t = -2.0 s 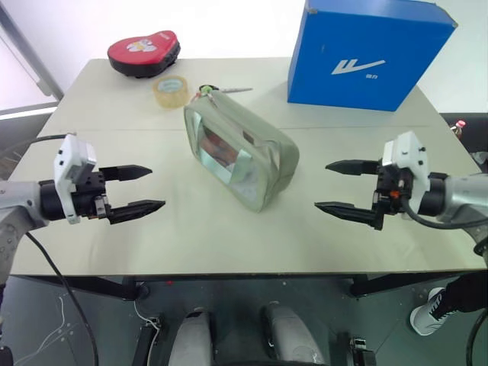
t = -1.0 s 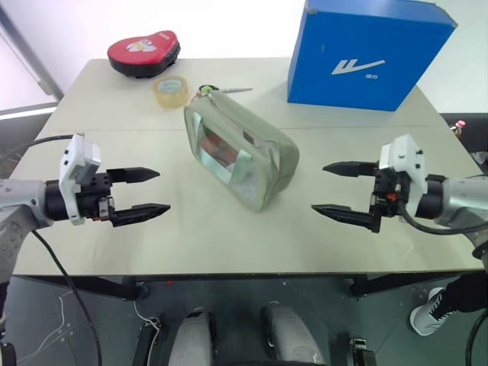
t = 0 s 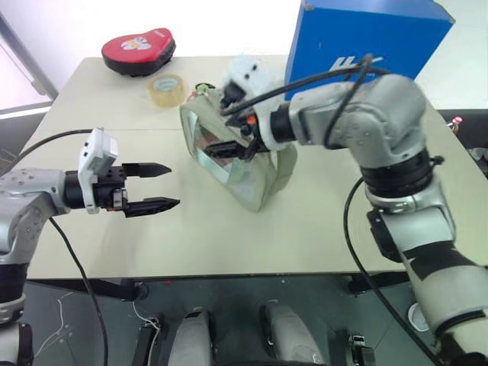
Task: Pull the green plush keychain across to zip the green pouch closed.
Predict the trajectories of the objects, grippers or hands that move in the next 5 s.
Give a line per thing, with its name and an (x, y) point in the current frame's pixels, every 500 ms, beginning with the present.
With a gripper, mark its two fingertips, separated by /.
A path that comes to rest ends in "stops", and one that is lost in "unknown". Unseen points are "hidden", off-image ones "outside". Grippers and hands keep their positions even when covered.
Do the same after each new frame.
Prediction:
green pouch with clear window: (240, 150) (231, 151) (225, 162) (244, 175) (251, 179) stops
green plush keychain: (204, 94) (188, 99) (160, 127) (172, 151) (175, 163) stops
left gripper: (172, 170)/(181, 201) (173, 171)/(181, 202) (173, 172)/(183, 204) (171, 179)/(180, 212) (169, 183)/(178, 216) (165, 183)/(175, 216) (162, 180)/(172, 213) (156, 165)/(167, 197) (158, 156)/(172, 181) (166, 164)/(174, 175) (170, 169)/(175, 175)
right gripper: (213, 109)/(203, 151) (217, 126)/(216, 142) (239, 131)/(232, 144) (258, 154)/(253, 166) (265, 153)/(262, 169) (267, 144)/(269, 185) (302, 135)/(301, 179) (311, 165)/(307, 173) stops

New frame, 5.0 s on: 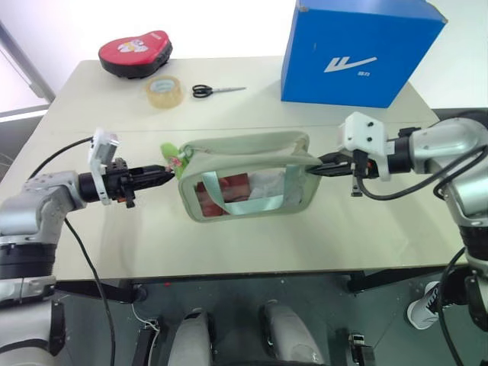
green plush keychain: (174, 160) (174, 159) (175, 158) (174, 156) (197, 143) (219, 147) (214, 146) (211, 145) (212, 145) (216, 143) (217, 142)
left gripper: (170, 169)/(175, 175) (169, 161)/(180, 173) (169, 156)/(177, 165) (172, 154)/(174, 158) (193, 136)/(198, 142) (207, 137)/(215, 149) (182, 135)/(191, 156) (172, 159)/(177, 191) (188, 177)/(193, 183) (193, 176)/(197, 181) (194, 176)/(199, 181)
right gripper: (310, 163)/(305, 171) (310, 163)/(304, 171) (310, 163)/(304, 171) (309, 162)/(303, 171) (307, 160)/(301, 169) (306, 159)/(300, 167) (304, 158)/(298, 167) (303, 158)/(297, 166) (305, 153)/(299, 169) (300, 131)/(298, 173) (238, 136)/(241, 160)

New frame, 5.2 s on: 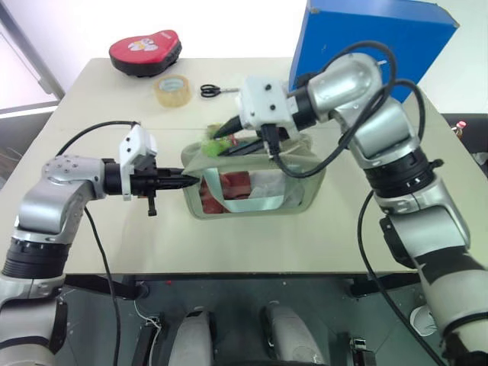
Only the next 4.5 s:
green plush keychain: (217, 141) (218, 139) (217, 138) (226, 132) (258, 125) (306, 134) (334, 160) (329, 180) (323, 186) (317, 192)
left gripper: (195, 176)/(200, 181) (195, 176)/(200, 181) (195, 177)/(200, 181) (195, 177)/(199, 181) (193, 177)/(197, 181) (190, 178)/(194, 182) (190, 180)/(195, 184) (190, 179)/(195, 186) (186, 177)/(194, 196) (182, 174)/(192, 205)
right gripper: (213, 137)/(218, 155) (215, 141)/(219, 154) (217, 139)/(220, 155) (228, 136)/(229, 147) (262, 126)/(261, 137) (309, 135)/(308, 144) (333, 158)/(332, 165) (325, 173)/(323, 181) (332, 164)/(326, 182) (339, 154)/(329, 184)

